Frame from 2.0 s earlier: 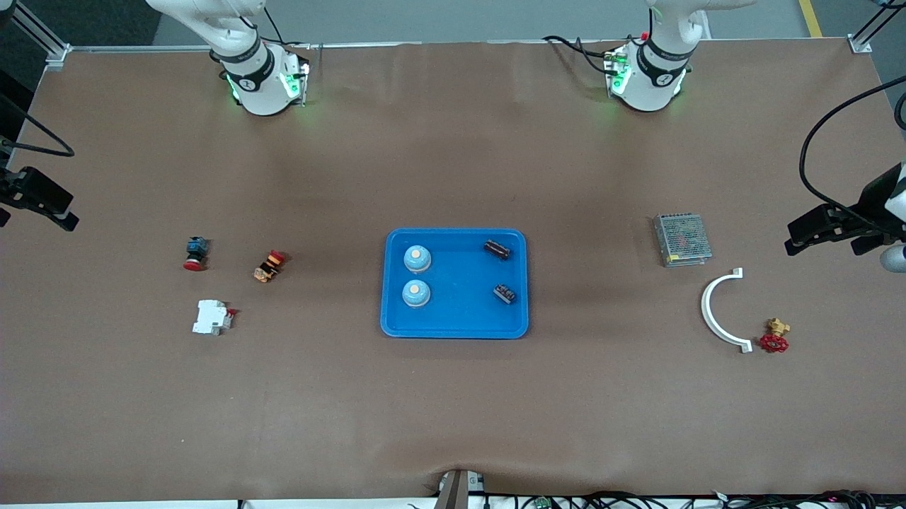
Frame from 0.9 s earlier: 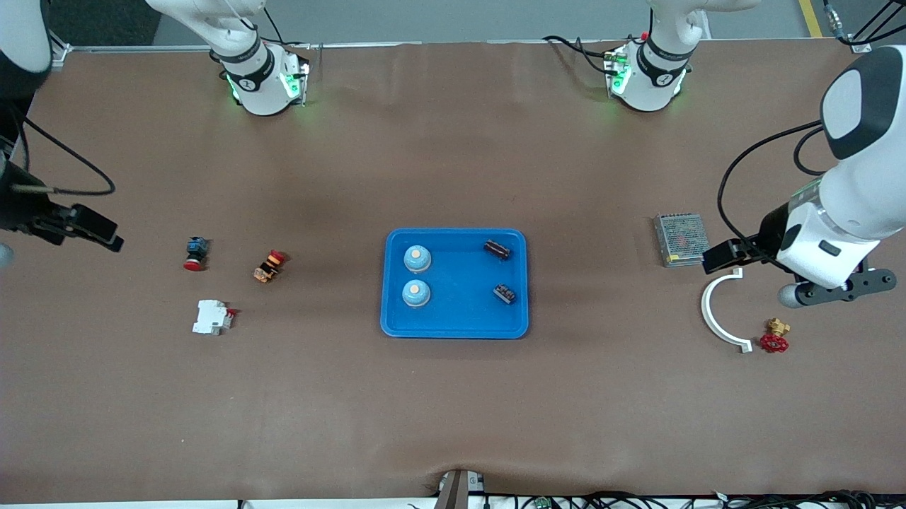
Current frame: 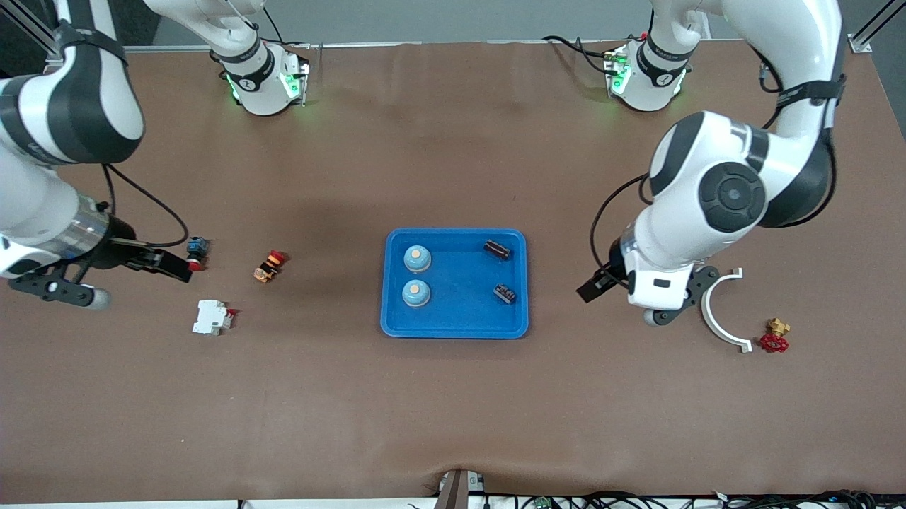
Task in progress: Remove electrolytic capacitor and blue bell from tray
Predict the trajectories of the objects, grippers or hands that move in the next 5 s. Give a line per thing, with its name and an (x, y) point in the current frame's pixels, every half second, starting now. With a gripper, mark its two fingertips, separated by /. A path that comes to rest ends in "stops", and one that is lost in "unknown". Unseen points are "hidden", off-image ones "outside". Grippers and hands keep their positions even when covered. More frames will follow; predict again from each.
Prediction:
blue bell: (416, 257) (416, 257) (416, 257) (416, 257) (416, 257) (416, 257) (416, 257) (416, 257) (416, 257) (419, 264) (393, 274)
robot's left gripper: (586, 292)/(621, 263) (528, 306)/(553, 272) (512, 315)/(533, 281) (495, 317)/(516, 285) (495, 317)/(516, 286) (496, 316)/(516, 285) (492, 315)/(512, 285) (491, 314)/(511, 285) (492, 315)/(512, 285) (495, 314)/(511, 289) (499, 307)/(506, 297)
robot's right gripper: (142, 266)/(187, 277) (218, 256)/(261, 268) (293, 250)/(331, 265) (348, 247)/(383, 262) (378, 245)/(410, 259) (395, 250)/(426, 266) (400, 249)/(431, 264) (403, 248)/(434, 263) (404, 250)/(435, 264) (415, 258)/(437, 268) (391, 261)/(416, 272)

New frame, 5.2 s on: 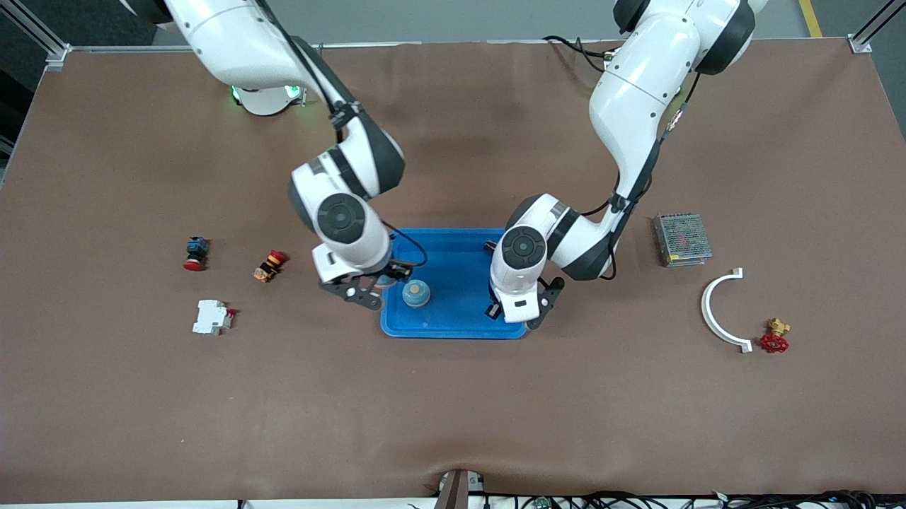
blue bell: (385, 277) (290, 292) (199, 305) (160, 309) (147, 314) (144, 319) (143, 320) (141, 321) (140, 321) (140, 321) hidden
black capacitor with grey stripe: (497, 310) (506, 314) (550, 315) (652, 311) (720, 307) (754, 308) (745, 317) (745, 315) (744, 309) stops
robot's left gripper: (499, 308)/(506, 297) (508, 314)/(516, 303) (560, 312)/(571, 302) (654, 311)/(668, 303) (736, 308)/(751, 304) (749, 315)/(764, 312) (740, 324)/(754, 322) (743, 320)/(757, 318) (740, 312)/(754, 310) (736, 312)/(754, 309) (733, 314)/(772, 308)
robot's right gripper: (371, 266)/(397, 276) (275, 288)/(304, 292) (187, 302)/(216, 299) (145, 307)/(172, 299) (131, 319)/(157, 310) (135, 319)/(160, 310) (131, 320)/(157, 312) (133, 323)/(158, 314) (124, 326)/(158, 315) (115, 325)/(152, 313) (144, 314)/(186, 311)

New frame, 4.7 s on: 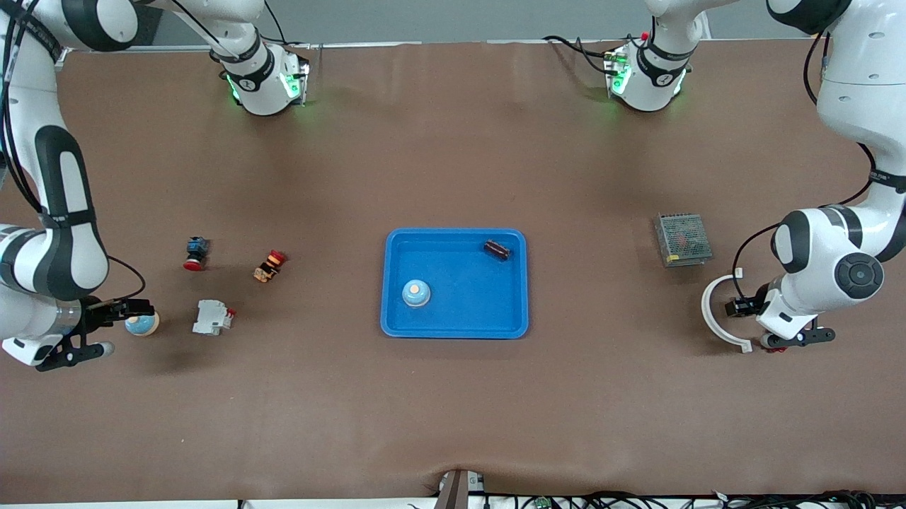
robot's left gripper: (733, 312)/(759, 308) (734, 313)/(774, 306) (694, 310)/(733, 292) (621, 305)/(652, 277) (562, 293)/(587, 260) (513, 294)/(532, 260) (492, 277)/(509, 244) stops
robot's right gripper: (112, 322)/(151, 311) (166, 312)/(208, 311) (201, 301)/(239, 315) (210, 295)/(245, 316) (266, 286)/(301, 310) (325, 290)/(355, 317) (368, 286)/(395, 312) (387, 282)/(413, 309) (397, 281)/(421, 307) stops

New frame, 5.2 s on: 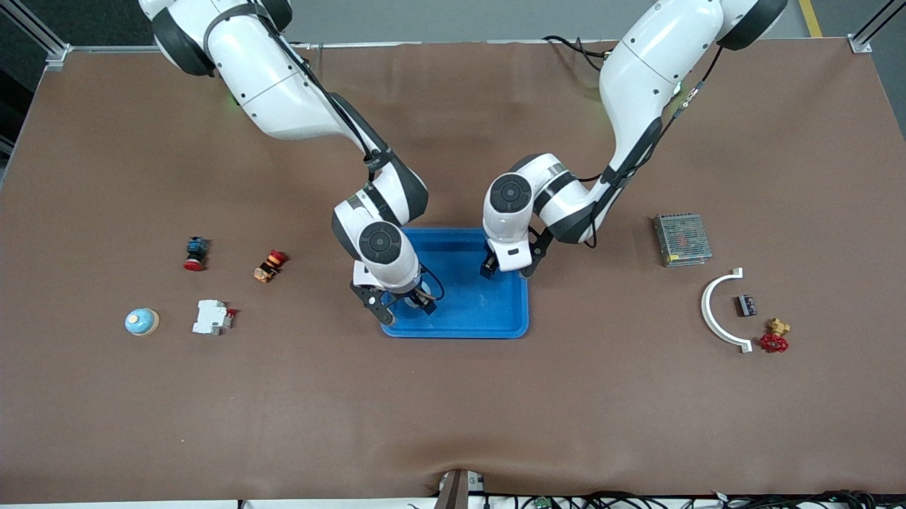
blue bell: (416, 293) (417, 294) (417, 295) (380, 308) (301, 329) (211, 341) (156, 348) (137, 356) (131, 362) (127, 366) (126, 368)
dark cylindrical capacitor: hidden (493, 259) (496, 268) (522, 278) (578, 281) (660, 281) (697, 282) (696, 296) (692, 306) (684, 308) (682, 309)
robot's left gripper: (491, 272)/(507, 243) (495, 265)/(501, 255) (498, 271)/(504, 260) (528, 283)/(536, 273) (588, 283)/(600, 274) (671, 284)/(687, 279) (694, 286)/(709, 285) (696, 307)/(710, 306) (690, 317)/(704, 317) (682, 318)/(695, 317) (680, 319)/(694, 318)
robot's right gripper: (401, 280)/(425, 305) (407, 287)/(424, 305) (409, 287)/(425, 305) (378, 298)/(397, 315) (285, 330)/(309, 342) (196, 345)/(223, 348) (144, 349)/(171, 345) (126, 360)/(154, 352) (116, 368)/(143, 356) (112, 376)/(138, 361) (113, 376)/(138, 361)

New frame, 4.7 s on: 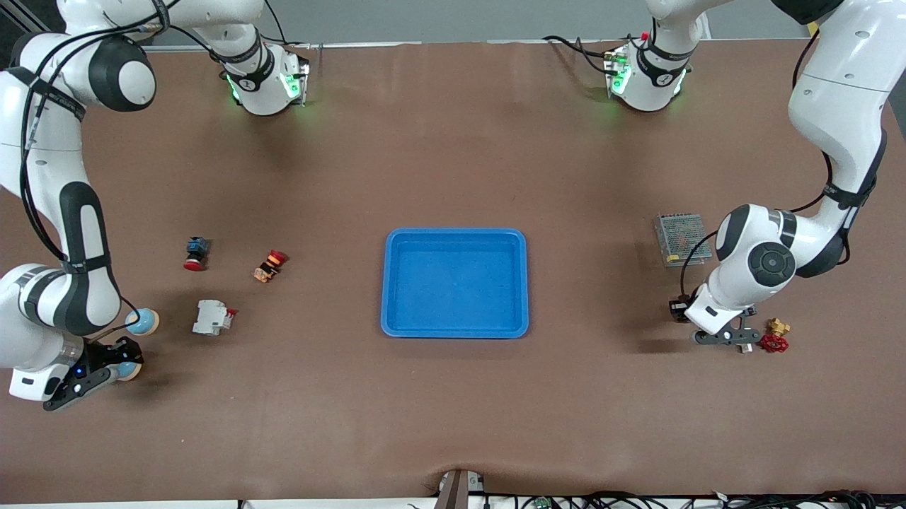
robot's left gripper: (681, 318)/(694, 317) (677, 319)/(698, 318) (677, 326)/(716, 324) (694, 329)/(734, 325) (739, 317)/(782, 316) (795, 296)/(842, 296) (836, 273)/(887, 272) (827, 272)/(877, 269) (810, 271)/(866, 268) (796, 245)/(854, 244) (787, 221)/(845, 220)
robot's right gripper: (113, 375)/(139, 361) (113, 376)/(138, 361) (113, 377)/(138, 362) (102, 379)/(139, 357) (104, 378)/(141, 356) (110, 370)/(150, 361) (132, 370)/(172, 368) (154, 373)/(194, 373) (134, 350)/(179, 351) (64, 282)/(118, 290) (56, 224)/(113, 232)

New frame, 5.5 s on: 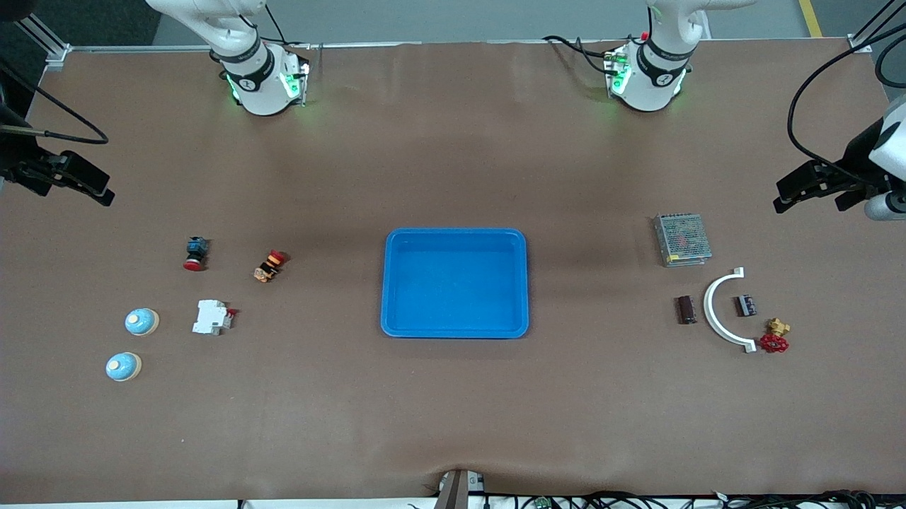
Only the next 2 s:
robot's right gripper: (53, 192)/(111, 201) (54, 195)/(110, 203) (44, 200)/(100, 206) (24, 199)/(83, 203) (8, 208)/(71, 212)

